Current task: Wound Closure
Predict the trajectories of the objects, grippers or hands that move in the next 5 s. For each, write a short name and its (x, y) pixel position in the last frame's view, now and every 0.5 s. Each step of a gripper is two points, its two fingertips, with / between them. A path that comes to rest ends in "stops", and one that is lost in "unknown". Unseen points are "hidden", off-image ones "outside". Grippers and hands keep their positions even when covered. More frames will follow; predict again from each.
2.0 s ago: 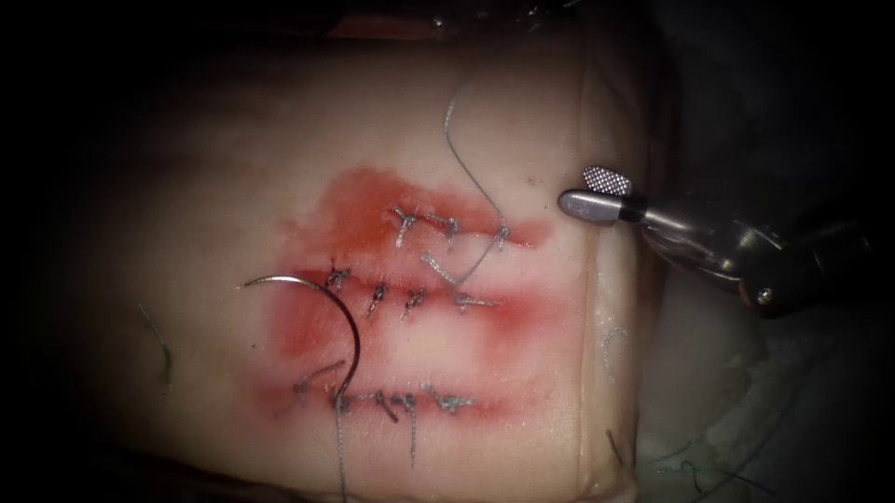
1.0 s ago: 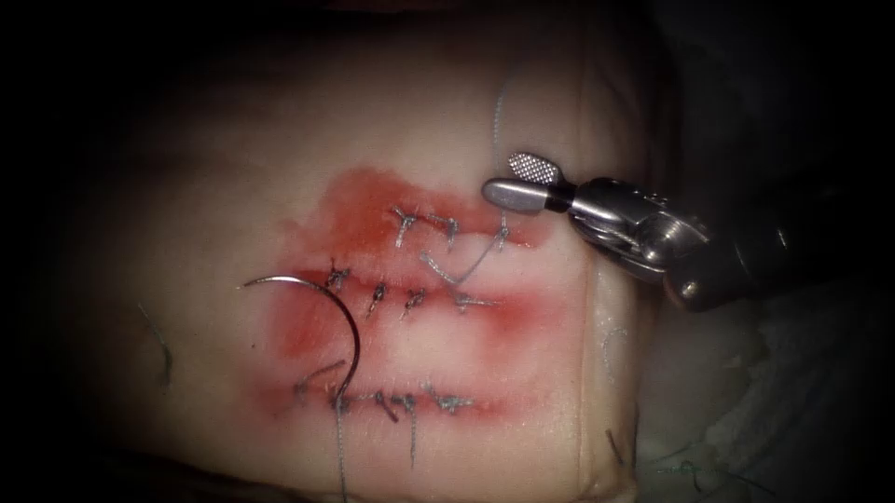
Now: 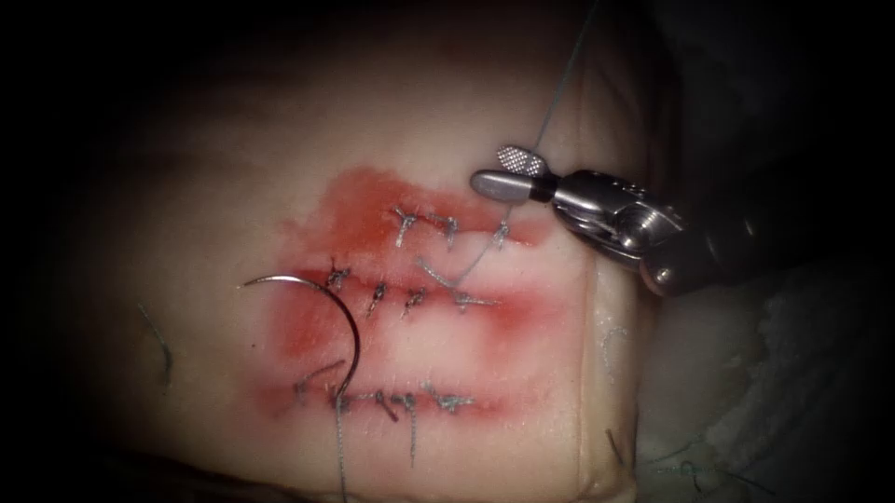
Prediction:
long grey suture thread: (548, 109) (550, 107) (547, 108) (517, 105) (388, 89) (331, 93) (470, 75) (478, 75) stops
left gripper: outside outside outside outside outside (393, 98)/(399, 94) (289, 188)/(299, 181) (372, 243)/(397, 219) (421, 276)/(456, 243) (420, 279)/(447, 252) (439, 245)/(445, 240)
right gripper: (470, 180)/(496, 151) (435, 186)/(464, 157) (431, 179)/(443, 167) (451, 183)/(468, 157) (528, 193)/(550, 160) (580, 191)/(601, 158) (571, 202)/(594, 170) (566, 208)/(590, 175) (563, 211)/(587, 178) (560, 213)/(585, 181) (550, 222)/(576, 187)

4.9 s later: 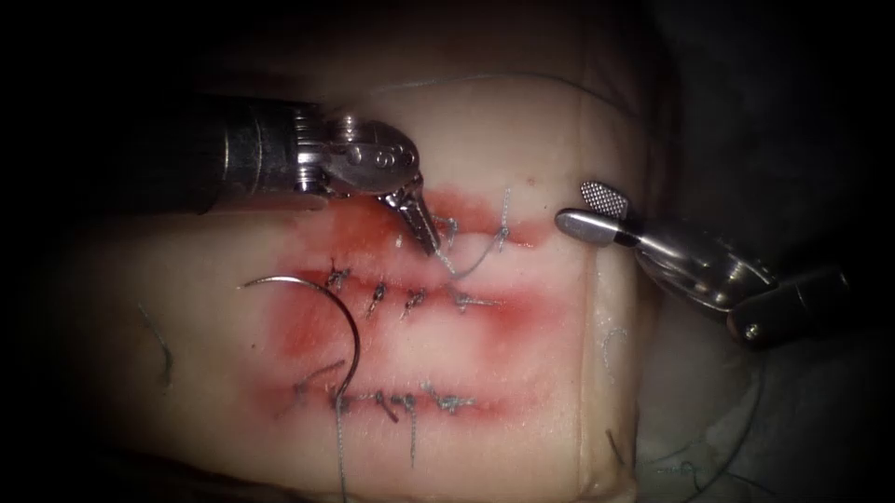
short grey suture thread: (463, 267) (486, 221) (500, 190) (501, 184) (504, 183) (504, 182) (505, 180) (511, 177) (508, 175) (475, 176) (474, 227)
left gripper: (432, 254)/(438, 250) (466, 205)/(472, 200) (487, 169)/(493, 163) (490, 158)/(496, 152) (494, 158)/(500, 153) (495, 159)/(501, 153) (494, 159)/(500, 153) (492, 161)/(498, 155) (484, 162)/(489, 156) (449, 162)/(454, 156) (444, 220)/(459, 200)
right gripper: (555, 218)/(582, 186) (528, 236)/(552, 193) (503, 247)/(526, 197) (474, 242)/(500, 193) (441, 229)/(471, 182) (422, 220)/(453, 174) (416, 214)/(445, 173) (420, 205)/(438, 177) (445, 193)/(456, 173) (551, 171)/(573, 134) (598, 163)/(625, 121)

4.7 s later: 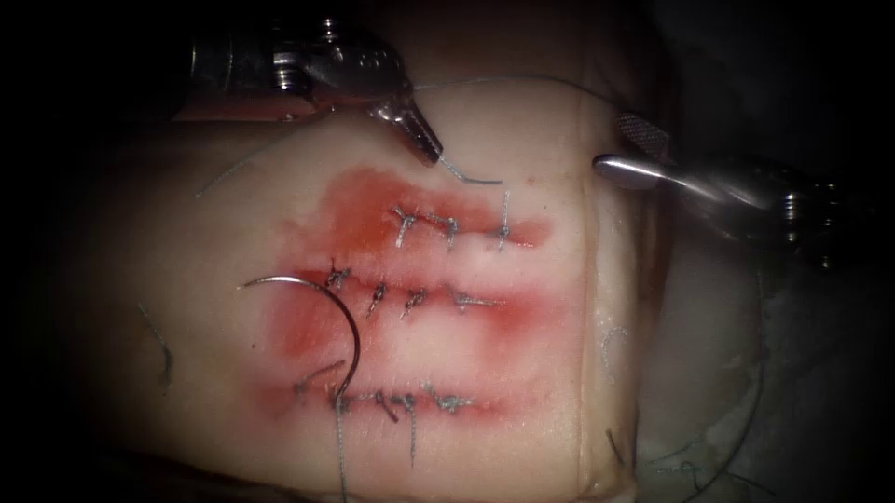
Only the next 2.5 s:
short grey suture thread: (461, 176) (482, 261) (503, 347) stops
left gripper: (435, 162)/(441, 156) (450, 258)/(471, 228) (466, 355)/(501, 300) (418, 326)/(477, 240) (400, 196)/(414, 130) (279, 215)/(285, 118)
right gripper: (593, 162)/(620, 119) (601, 164)/(629, 122) (610, 166)/(638, 126) (607, 169)/(633, 126) (603, 170)/(631, 129) (584, 195)/(612, 150)

